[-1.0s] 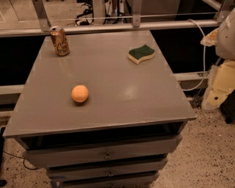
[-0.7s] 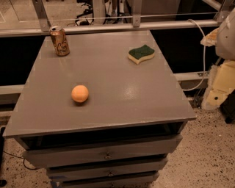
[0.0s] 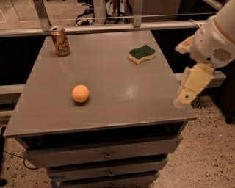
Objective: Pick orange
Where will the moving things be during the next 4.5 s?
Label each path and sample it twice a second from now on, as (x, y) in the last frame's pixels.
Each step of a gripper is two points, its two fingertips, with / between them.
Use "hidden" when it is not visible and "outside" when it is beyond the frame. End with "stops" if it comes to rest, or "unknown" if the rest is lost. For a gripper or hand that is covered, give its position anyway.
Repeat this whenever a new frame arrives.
orange: (80, 94) (80, 94) (80, 94) (80, 94) (80, 94) (80, 94) (80, 94) (81, 93) (83, 91) (86, 86)
robot gripper: (178, 105)/(177, 49) (142, 100)/(147, 50) (122, 95)/(131, 46) (115, 97)/(126, 49) (97, 104)/(112, 58) (86, 105)/(102, 64) (76, 107)/(91, 70) (71, 105)/(84, 76) (75, 96)/(82, 81) (77, 92)/(84, 77)

